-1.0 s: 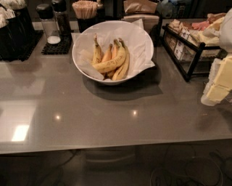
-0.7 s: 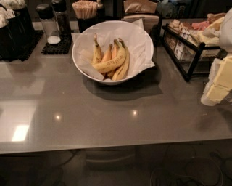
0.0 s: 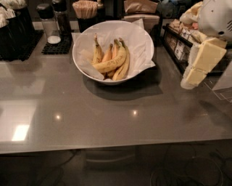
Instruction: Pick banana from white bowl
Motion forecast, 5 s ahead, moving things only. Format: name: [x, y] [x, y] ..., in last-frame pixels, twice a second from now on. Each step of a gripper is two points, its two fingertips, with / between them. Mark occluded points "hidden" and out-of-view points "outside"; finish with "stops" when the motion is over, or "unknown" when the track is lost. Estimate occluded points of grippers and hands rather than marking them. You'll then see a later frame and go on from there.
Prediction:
robot gripper: [186, 86]/[182, 20] [183, 82]/[178, 16] [173, 76]/[162, 13] [159, 64]/[138, 5] [154, 63]/[134, 5] [147, 62]/[129, 8] [140, 60]/[124, 14] [133, 57]/[120, 20] [131, 58]/[117, 21] [129, 60]/[117, 25] [126, 62]/[115, 31]

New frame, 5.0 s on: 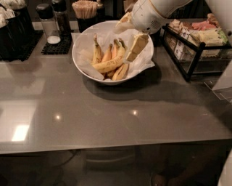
spotted yellow banana: [113, 61] [113, 61] [113, 61] [113, 61] [113, 61] [112, 61] [108, 60] [113, 50] [121, 40] [129, 42] [139, 45]
robot gripper: [126, 62]/[115, 31] [121, 62]/[114, 37] [113, 65]/[107, 49] [111, 70]/[103, 50] [108, 74]/[100, 56] [107, 74]/[100, 59] [106, 70]/[103, 60] [111, 59]/[108, 48] [117, 53]/[115, 42] [122, 55]/[121, 42] [129, 58]/[129, 43]

